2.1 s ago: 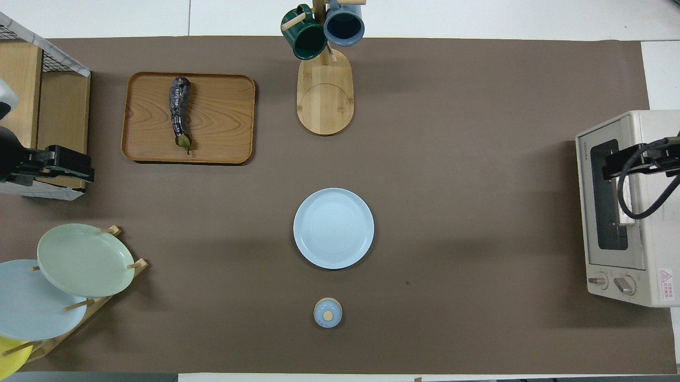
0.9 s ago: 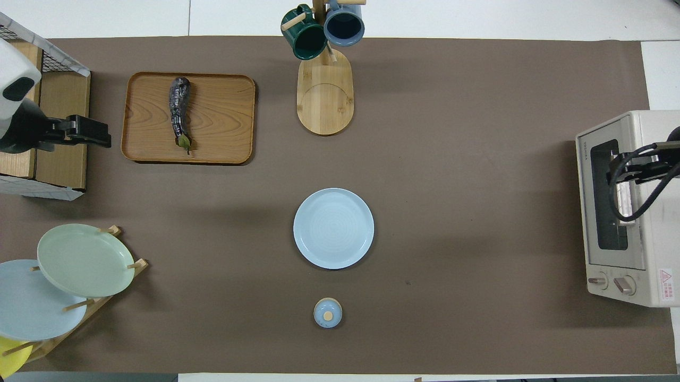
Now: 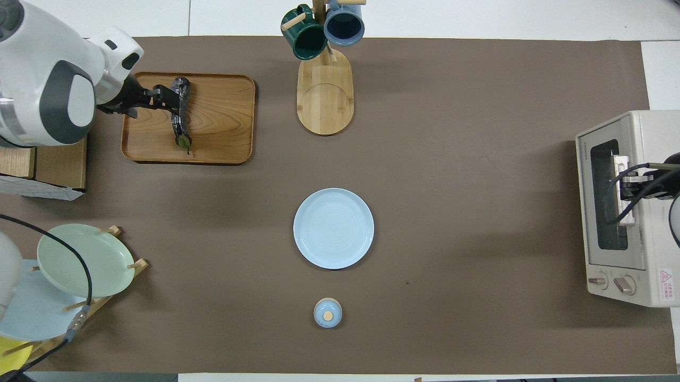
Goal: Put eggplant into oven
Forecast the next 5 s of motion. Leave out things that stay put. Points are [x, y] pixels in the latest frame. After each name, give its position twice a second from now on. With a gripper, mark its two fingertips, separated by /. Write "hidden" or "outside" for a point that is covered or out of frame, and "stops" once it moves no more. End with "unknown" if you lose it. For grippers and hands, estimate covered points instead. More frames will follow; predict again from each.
dark purple eggplant: [181, 114] [181, 114] [182, 114] [182, 112] [192, 123] [261, 183] [320, 233] [325, 242] [316, 237] [314, 236] hidden
oven door with glass window: [611, 194] [611, 194] [598, 194] [581, 195] [566, 196] [554, 198] stops
robot's left gripper: [188, 105]/[151, 107] [190, 107]/[155, 106] [191, 113]/[163, 111] [183, 110]/[172, 109] [189, 120]/[177, 120] [283, 186]/[270, 186] [330, 231]/[318, 232] [334, 234]/[322, 235] [318, 208]/[278, 210] [213, 151]/[169, 152] [148, 155]/[97, 153]
robot's right gripper: [625, 197]/[624, 197] [620, 201]/[620, 201] [599, 201]/[599, 201] [548, 198]/[548, 198] [518, 193]/[517, 193] [509, 194]/[509, 194] [492, 194]/[492, 194] [466, 187]/[452, 186] [425, 192]/[402, 189] [336, 204]/[313, 199] [283, 223]/[262, 219]

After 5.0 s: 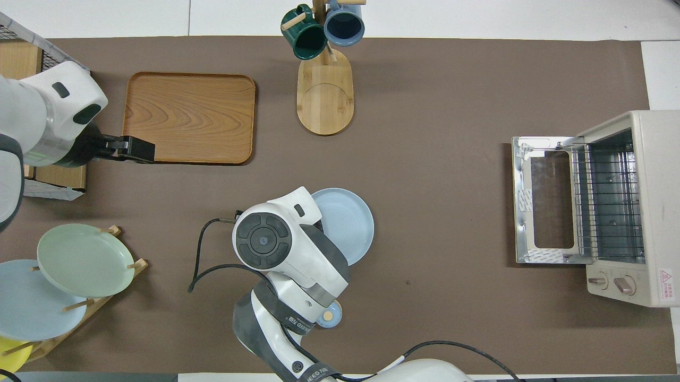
dark purple eggplant: hidden hidden hidden [334, 235] [354, 227] hidden hidden hidden hidden hidden hidden
light blue plate: [334, 228] [334, 228] [334, 228] [336, 226] [369, 212] [448, 164] hidden hidden hidden [591, 183] hidden
robot's left gripper: [150, 154]/[100, 152] [125, 183]/[69, 180] [105, 170]/[49, 170] [104, 171]/[48, 171] [103, 175]/[46, 176] [96, 176]/[39, 178] [91, 176]/[34, 179] stops
robot's right gripper: [282, 223]/[262, 218] [298, 226]/[278, 225] [305, 231]/[286, 231] [299, 232]/[297, 232] [322, 220]/[321, 220] [429, 168]/[428, 168] [508, 167]/[506, 167] [545, 181]/[544, 181] [560, 191]/[559, 191] [567, 190]/[551, 193] [506, 178]/[505, 178]

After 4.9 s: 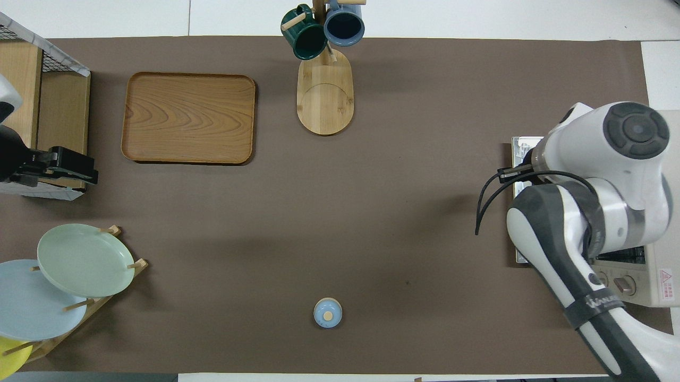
oven door with glass window: [550, 199] [550, 199] [550, 199] [550, 199] [551, 199] [570, 196] [595, 194] [610, 194] stops
robot's right gripper: [519, 176]/[512, 177] [497, 186]/[496, 186] [504, 191]/[503, 191] [508, 194]/[508, 194] [510, 193]/[509, 193] [555, 178]/[552, 179] [615, 175]/[610, 176] [648, 170]/[639, 172] [646, 171]/[605, 180] [647, 175]/[591, 182] [665, 173]/[608, 178]

